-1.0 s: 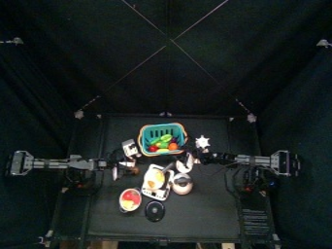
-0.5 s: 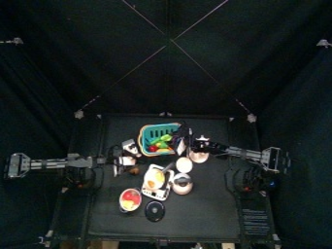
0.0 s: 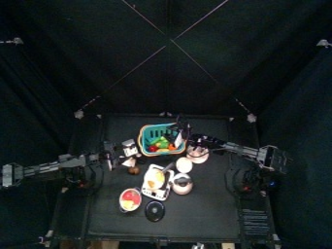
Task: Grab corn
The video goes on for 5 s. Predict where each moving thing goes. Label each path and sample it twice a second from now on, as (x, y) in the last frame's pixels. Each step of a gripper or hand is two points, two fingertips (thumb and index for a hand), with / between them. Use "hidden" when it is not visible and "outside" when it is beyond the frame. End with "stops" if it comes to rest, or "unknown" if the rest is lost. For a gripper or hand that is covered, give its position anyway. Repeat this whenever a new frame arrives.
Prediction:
human hand: outside outside outside outside outside (202, 247)/(202, 243) (199, 247)/(197, 240) (194, 247)/(191, 238) (191, 247)/(187, 237) stops
robot's right gripper: (163, 135)/(168, 127) (164, 134)/(170, 126) (162, 133)/(167, 124) (164, 129)/(170, 120) (166, 131)/(173, 121) (163, 134)/(168, 123) (164, 139)/(166, 129) (161, 146)/(163, 136) (160, 148)/(162, 138) stops

